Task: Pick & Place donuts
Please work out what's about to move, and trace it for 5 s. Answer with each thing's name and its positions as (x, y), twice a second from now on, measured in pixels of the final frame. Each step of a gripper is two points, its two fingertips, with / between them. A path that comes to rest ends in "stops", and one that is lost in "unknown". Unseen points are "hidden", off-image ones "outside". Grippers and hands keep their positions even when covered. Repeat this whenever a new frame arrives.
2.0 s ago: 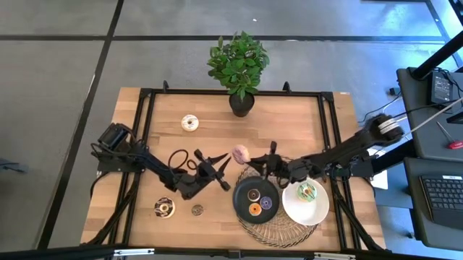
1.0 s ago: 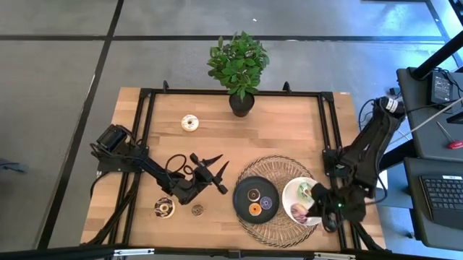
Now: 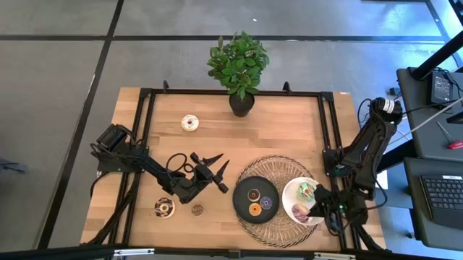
robot's left gripper: (224, 154)/(230, 160) (224, 154)/(230, 160) (224, 154)/(230, 160) (224, 154)/(230, 160) (224, 154)/(230, 160) (212, 144)/(219, 149) (237, 195)/(236, 203) (210, 202)/(211, 208) (198, 201)/(199, 208) stops
robot's right gripper: (307, 215)/(307, 215) (307, 216)/(307, 215) (309, 218)/(308, 213) (310, 216)/(310, 211) (315, 210)/(315, 205) (310, 191)/(312, 185) (305, 181)/(307, 176) (302, 175)/(305, 170) (300, 170)/(303, 166) stops

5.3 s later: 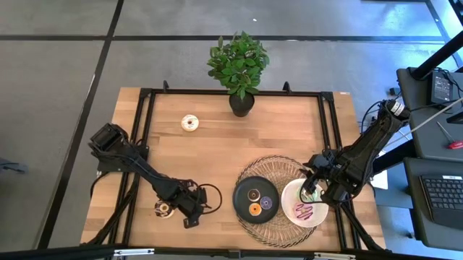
robot's left gripper: (198, 206)/(198, 210) (203, 209)/(203, 209) (240, 201)/(240, 201) (260, 199)/(260, 199) (260, 200)/(259, 200) (260, 199)/(260, 201) (260, 198)/(260, 202) (225, 186)/(226, 191) (175, 198)/(179, 202) (160, 203)/(167, 207) (156, 202)/(164, 207)

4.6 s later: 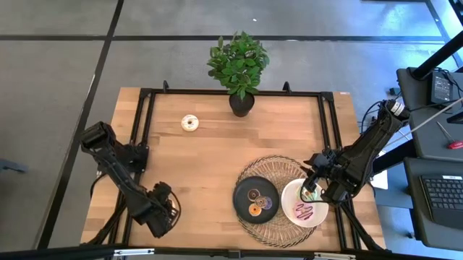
large chocolate donut: (164, 208) (164, 208) (166, 208) (194, 204) (257, 190) (260, 184) (263, 179) (265, 173) (265, 173) (273, 182) (289, 194)
robot's left gripper: (158, 202)/(166, 207) (157, 202)/(165, 207) (160, 204)/(164, 206) (195, 198)/(195, 199) (258, 184)/(258, 184) (266, 174)/(266, 174) (265, 168)/(265, 169) (265, 167)/(265, 168) (265, 167)/(265, 168) (261, 167)/(263, 172) (260, 172)/(261, 180)
robot's right gripper: (300, 167)/(303, 162) (300, 167)/(303, 162) (300, 167)/(303, 162) (300, 167)/(303, 162) (294, 174)/(296, 169) (280, 183)/(280, 176) (276, 186)/(277, 175) (269, 182)/(273, 169) (269, 178)/(270, 174) (276, 179)/(276, 179) (294, 197)/(294, 197)

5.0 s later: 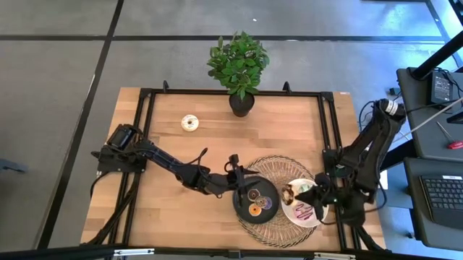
white frosted donut: (190, 123) (190, 123) (190, 123) (190, 123) (190, 123) (190, 123) (190, 123) (189, 123) (190, 126) (211, 136) (245, 152)
robot's left gripper: (260, 172)/(261, 180) (260, 172)/(262, 179) (260, 172)/(262, 179) (260, 172)/(261, 179) (217, 145)/(221, 150) (184, 121)/(192, 123) (183, 117)/(191, 118) (178, 122)/(186, 123) (185, 123)/(187, 123) (207, 134)/(207, 134) (242, 147)/(242, 147)
robot's right gripper: (294, 197)/(294, 197) (294, 198)/(294, 198) (294, 200)/(294, 199) (297, 201)/(301, 196) (308, 183)/(315, 177) (307, 177)/(314, 171) (307, 176)/(314, 170) (307, 177)/(314, 170) (305, 176)/(311, 170) (299, 173)/(304, 166) (281, 170)/(287, 162)

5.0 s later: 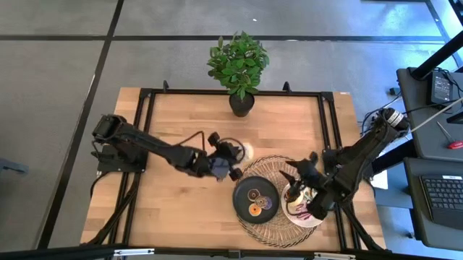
white frosted donut: (245, 152) (253, 160) (252, 159) (251, 157) (252, 157) (252, 158) (252, 159) (260, 163) (286, 178) (317, 199) (323, 208)
robot's left gripper: (242, 147)/(242, 147) (250, 153)/(250, 153) (249, 153)/(249, 153) (248, 152)/(248, 152) (248, 152)/(248, 152) (249, 153)/(249, 153) (249, 154)/(250, 155) (247, 158)/(249, 161) (241, 164)/(246, 170) (240, 159)/(246, 165) (242, 153)/(248, 158)
robot's right gripper: (281, 170)/(287, 162) (265, 171)/(271, 161) (259, 172)/(265, 160) (257, 164)/(263, 154) (257, 161)/(259, 157) (256, 164)/(259, 157) (257, 162)/(258, 159) (260, 161)/(260, 161) (289, 182)/(289, 182) (329, 198)/(329, 197) (329, 212)/(329, 212)

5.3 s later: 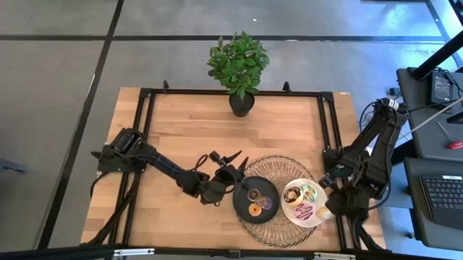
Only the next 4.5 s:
white frosted donut: (326, 212) (324, 210) (322, 208) (320, 207) (321, 206) (320, 205) (319, 204) stops
robot's left gripper: (242, 151)/(248, 156) (242, 149)/(248, 155) (242, 149)/(248, 154) (242, 149)/(248, 154) (242, 149)/(248, 154) (242, 149)/(248, 154) (242, 149)/(248, 154) (253, 162)/(256, 170) (233, 137)/(236, 144) (230, 143)/(229, 149)
robot's right gripper: (331, 209)/(331, 208) (332, 206)/(332, 205) (328, 206)/(327, 205) (327, 206)/(322, 204) (323, 201)/(317, 199) (318, 199)/(312, 196) (323, 201)/(317, 196) (314, 203)/(310, 195) (295, 173)/(293, 165) (298, 160)/(297, 152)

